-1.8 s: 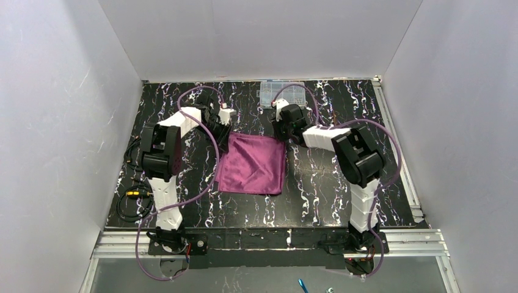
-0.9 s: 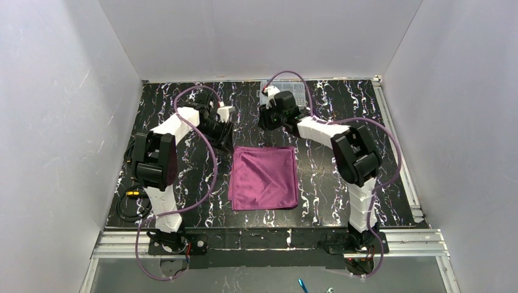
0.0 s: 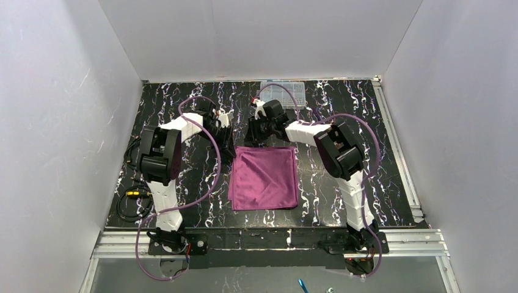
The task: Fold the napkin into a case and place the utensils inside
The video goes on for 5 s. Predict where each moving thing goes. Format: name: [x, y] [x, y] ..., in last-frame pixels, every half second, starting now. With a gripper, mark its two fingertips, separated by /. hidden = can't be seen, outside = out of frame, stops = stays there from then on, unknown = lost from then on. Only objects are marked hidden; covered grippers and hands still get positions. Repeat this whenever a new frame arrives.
magenta cloth napkin: [264, 178] [264, 177] [264, 176] [263, 175] [263, 174] [263, 172] [262, 172] [262, 171] [260, 169] stops
left gripper: [231, 159]/[236, 156] [231, 157]/[236, 155] [231, 151]/[236, 149] [233, 149]/[237, 146] [234, 146]/[238, 144] [236, 143]/[241, 141] [239, 139]/[245, 137] [243, 145]/[250, 145] [246, 150]/[253, 151] [227, 142]/[239, 142] [212, 145]/[226, 144]
right gripper: [246, 142]/[253, 144] [244, 142]/[251, 144] [244, 142]/[250, 143] [244, 142]/[250, 143] [251, 135]/[257, 137] [272, 138]/[279, 141] [284, 140]/[292, 144] [285, 147]/[293, 151] [287, 153]/[293, 156] [278, 160]/[287, 168] [270, 175]/[280, 185]

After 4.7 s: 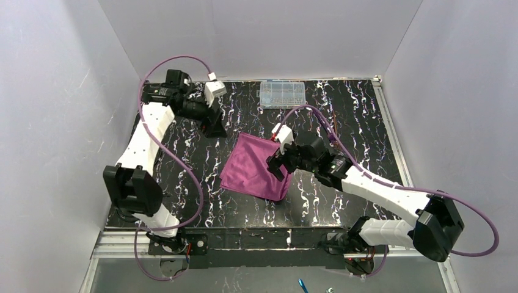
magenta cloth napkin: [258, 168] [258, 167] [259, 166] [259, 165] [261, 163] [262, 160] [263, 158] [261, 157] [261, 157] [263, 157] [265, 157]
left gripper: [210, 136]/[226, 135] [214, 153]/[226, 151] [217, 171]/[226, 167] [221, 181]/[227, 177] [224, 179]/[229, 175] [226, 176]/[231, 172] [226, 171]/[233, 167] [226, 170]/[238, 167] [235, 174]/[252, 170] [241, 178]/[251, 172] [241, 180]/[253, 172]
right gripper: [270, 168]/[281, 180] [270, 180]/[280, 189] [270, 192]/[278, 197] [269, 197]/[277, 200] [268, 192]/[276, 196] [269, 188]/[278, 192] [274, 183]/[282, 187] [273, 173]/[281, 176] [277, 171]/[285, 173] [284, 169]/[291, 172] [291, 159]/[299, 164]

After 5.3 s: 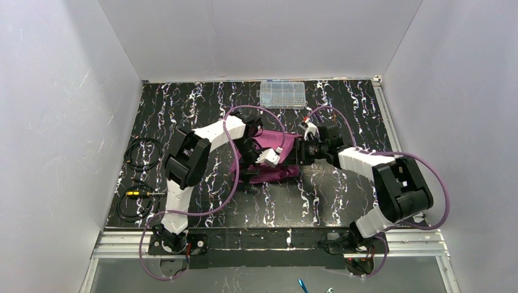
left gripper: [242, 180]/[257, 172] [244, 178]/[259, 170] [249, 166]/[265, 155] [271, 167]/[286, 148] [288, 167]/[301, 148] [293, 166]/[309, 151] [294, 167]/[308, 154] [288, 162]/[306, 150] [283, 182]/[306, 172] [288, 182]/[311, 172] [290, 184]/[312, 173]
right gripper: [289, 159]/[297, 164] [291, 159]/[301, 165] [299, 172]/[309, 174] [302, 154]/[309, 157] [305, 150]/[311, 154] [306, 154]/[312, 158] [305, 163]/[312, 167] [304, 166]/[312, 172] [307, 169]/[314, 174] stops

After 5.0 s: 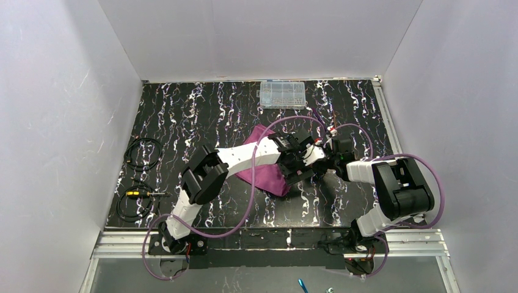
left gripper: [291, 184]/[312, 172] [289, 182]/[307, 174] [287, 181]/[305, 174] [288, 179]/[306, 172] [290, 179]/[308, 172] [294, 182]/[313, 173] [295, 183]/[315, 171] [281, 177]/[301, 163] [279, 182]/[292, 175] [281, 186]/[290, 182] [281, 188]/[290, 185]
right gripper: [309, 171]/[316, 176] [310, 171]/[316, 176] [310, 171]/[316, 176] [310, 171]/[317, 176] [312, 172]/[319, 177] [322, 169]/[328, 173] [324, 144]/[329, 152] [312, 150]/[317, 156] stops

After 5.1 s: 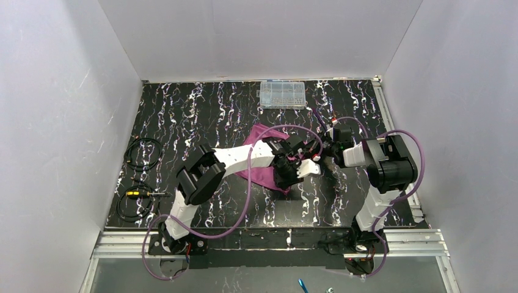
magenta cloth napkin: [270, 159] [270, 159] [270, 159] [270, 159] [270, 159] [270, 159] [270, 158] [270, 155] [266, 151] stops
left gripper: [282, 189]/[291, 185] [245, 153]/[253, 152] [219, 131]/[228, 133] [215, 135]/[226, 137] [215, 142]/[226, 145] [216, 142]/[227, 146] [216, 142]/[227, 145] [217, 151]/[226, 155] [225, 155]/[238, 160] [232, 156]/[246, 160] [238, 155]/[250, 156]
right gripper: [315, 151]/[320, 157] [289, 161]/[298, 171] [260, 182]/[279, 192] [252, 191]/[276, 199] [257, 202]/[284, 203] [261, 209]/[290, 207] [267, 200]/[280, 203] [269, 188]/[280, 190] [277, 182]/[284, 185] [282, 176]/[288, 179] [284, 170]/[291, 172]

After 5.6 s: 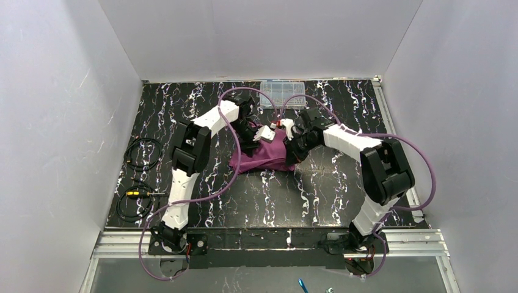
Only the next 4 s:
left gripper: [246, 154]/[255, 151] [249, 146]/[256, 145] [249, 147]/[257, 145] [248, 150]/[256, 147] [248, 151]/[255, 147] [248, 144]/[257, 143] [255, 157]/[265, 157] [256, 155]/[272, 150] [251, 144]/[272, 135]
right gripper: [288, 163]/[295, 163] [289, 159]/[295, 160] [288, 154]/[295, 156] [287, 149]/[294, 151] stops

